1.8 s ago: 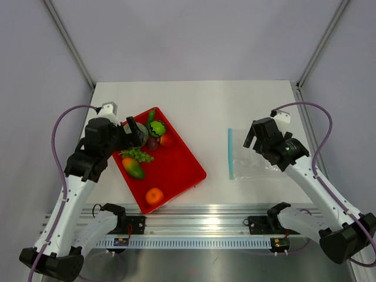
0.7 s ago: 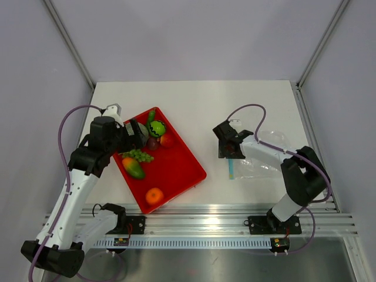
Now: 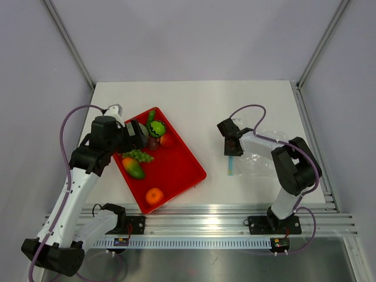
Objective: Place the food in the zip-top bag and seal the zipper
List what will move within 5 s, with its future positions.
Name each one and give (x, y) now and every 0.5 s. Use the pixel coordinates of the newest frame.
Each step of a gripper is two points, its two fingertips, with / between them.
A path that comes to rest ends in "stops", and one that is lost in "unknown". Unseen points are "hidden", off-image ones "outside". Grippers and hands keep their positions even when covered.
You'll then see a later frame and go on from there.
clear zip-top bag with blue zipper: (258, 153) (257, 153) (246, 151) (236, 149) (233, 150) (231, 151) (227, 153) (221, 151) (216, 148) stops
robot's left gripper: (126, 143)/(146, 139) (128, 144)/(148, 140) (155, 138)/(171, 134) (182, 143)/(196, 139) (195, 149)/(207, 146) (201, 149)/(201, 149) (195, 149)/(195, 149) (193, 145)/(193, 145) (193, 145)/(193, 145) stops
robot's right gripper: (230, 154)/(234, 154) (231, 151)/(231, 151) (222, 147)/(222, 147) (214, 148)/(214, 148) (214, 147)/(214, 147) (219, 152)/(219, 152) (224, 147)/(224, 147) (224, 151)/(226, 151) (214, 147)/(222, 147) (211, 143)/(219, 144) (214, 144)/(214, 144)

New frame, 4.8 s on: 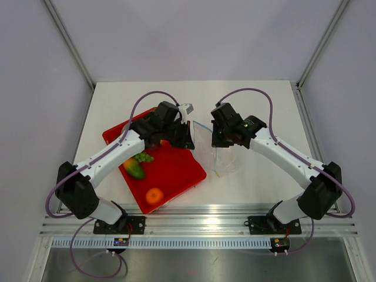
clear zip-top bag with blue zipper: (216, 149) (220, 151) (223, 154) (225, 154) (225, 154) (225, 155) (226, 156) (227, 157) (229, 158) (231, 160) (225, 159)
green and orange mango: (133, 168) (133, 168) (133, 168) (133, 168) (134, 168) (136, 168) (146, 168) (160, 172) (160, 170) (160, 166) (157, 151)
robot's left gripper: (194, 148)/(194, 148) (191, 148)/(191, 148) (182, 145)/(198, 151) (142, 143)/(164, 145) (127, 162)/(146, 155) (128, 171)/(145, 162) (139, 169)/(152, 163) (149, 170)/(169, 165) (153, 165)/(171, 161) (154, 165)/(167, 163) (151, 139)/(165, 136)
robot's right gripper: (213, 145)/(213, 145) (222, 140)/(222, 140) (223, 146)/(223, 146) (221, 144)/(221, 144) (220, 144)/(220, 144) (220, 145)/(220, 145) (221, 147)/(221, 147) (221, 148)/(221, 148) (222, 149)/(222, 149) (224, 152)/(224, 152) (214, 151)/(214, 151)

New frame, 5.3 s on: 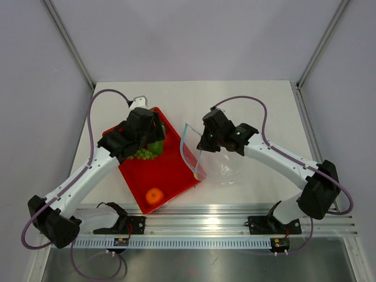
clear zip-top bag with blue zipper: (213, 156) (198, 150) (191, 149) (186, 147) (184, 147) (193, 148) (205, 149) (208, 153) stops
green and orange mango: (156, 141) (163, 128) (165, 128) (166, 132) (166, 135) (184, 144) (206, 156) (215, 161) stops
orange: (154, 196) (154, 196) (154, 196) (154, 196) (154, 196) (154, 196) (154, 196) (154, 196) (153, 197) (154, 196) (163, 183)
robot's left gripper: (149, 134)/(163, 131) (155, 123)/(168, 118) (157, 124)/(169, 119) (159, 128)/(170, 123) (159, 132)/(178, 127) (149, 128)/(168, 126) (140, 163)/(159, 162) (140, 185)/(161, 184) (143, 193)/(163, 192) (147, 192)/(163, 191) (156, 174)/(171, 174)
robot's right gripper: (199, 147)/(199, 147) (188, 143)/(188, 143) (182, 141)/(182, 141) (176, 135)/(176, 135) (175, 133)/(175, 133) (177, 132)/(177, 132) (202, 136)/(202, 136) (206, 142)/(206, 142) stops

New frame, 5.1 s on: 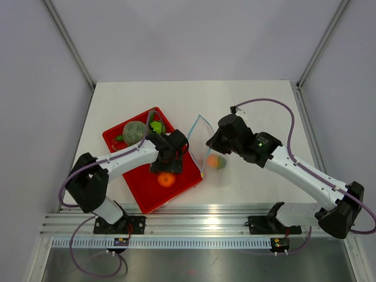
clear zip-top bag with blue zipper: (210, 153) (211, 153) (212, 153) (212, 154) (210, 156) (210, 158) (209, 159) (210, 160) (212, 157) (221, 153) (225, 160)
green and orange mango: (216, 162) (218, 163) (219, 163) (218, 163) (218, 163) (220, 162) (221, 162) (224, 164) (222, 165) (228, 169) (237, 177)
orange: (166, 179) (167, 175) (168, 172) (167, 163) (170, 144) (187, 145) (201, 155) (210, 156) (214, 152) (228, 150) (236, 158)
robot's left gripper: (158, 173)/(176, 173) (159, 171)/(179, 173) (160, 170)/(179, 171) (157, 163)/(173, 164) (159, 139)/(177, 138) (182, 141)/(198, 141) (186, 139)/(206, 139) (174, 145)/(193, 144) (182, 155)/(185, 155) (205, 136)/(205, 136) (207, 148)/(207, 148)
robot's right gripper: (208, 143)/(208, 143) (211, 144)/(211, 144) (211, 144)/(211, 144) (211, 145)/(211, 145) (208, 147)/(208, 147) (207, 148)/(207, 148) (208, 147)/(208, 147) (208, 147)/(208, 147) (212, 146)/(212, 146) (231, 139)/(231, 139) (231, 150)/(237, 152)

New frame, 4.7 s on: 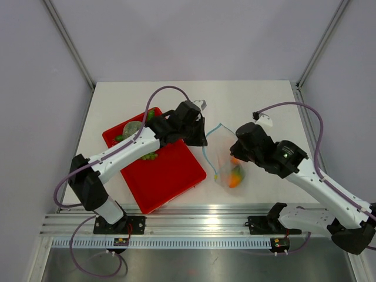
clear zip-top bag with blue zipper: (226, 158) (225, 161) (224, 159) (214, 155) (215, 152) stops
green and orange mango: (236, 177) (237, 177) (236, 176) (222, 170) stops
orange: (237, 157) (236, 158) (236, 158) (221, 152) stops
red pomegranate: hidden hidden (168, 140) hidden hidden hidden hidden hidden hidden (175, 121) (197, 133)
robot's left gripper: (207, 143)/(207, 143) (207, 148)/(207, 148) (203, 148)/(205, 148) (164, 136)/(184, 140) (155, 144)/(172, 145) (158, 138)/(175, 142) (160, 134)/(175, 142) (162, 138)/(176, 147) (161, 138)/(173, 144) (163, 120)/(176, 125) (196, 130)/(206, 137)
robot's right gripper: (232, 148)/(232, 148) (230, 150)/(238, 153) (231, 148)/(231, 148) (225, 141)/(225, 141) (225, 140)/(225, 140) (225, 141)/(225, 141) (225, 141)/(225, 141) stops

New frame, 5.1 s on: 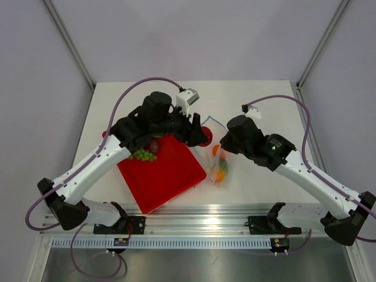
green and orange mango: (221, 170) (224, 174) (225, 175) stops
red pomegranate: (203, 136) (211, 159) (213, 163) stops
dark purple round fruit: (154, 146) (154, 146) (154, 146) (154, 146) hidden hidden hidden hidden hidden hidden (188, 135)
robot's left gripper: (198, 132)/(208, 139) (194, 126)/(211, 136) (145, 111)/(166, 110) (135, 139)/(149, 136) (147, 150)/(161, 145) (147, 147)/(162, 143) (150, 145)/(161, 142) (151, 138)/(162, 135) (152, 139)/(164, 137) (157, 145)/(168, 145) (183, 130)/(193, 134)

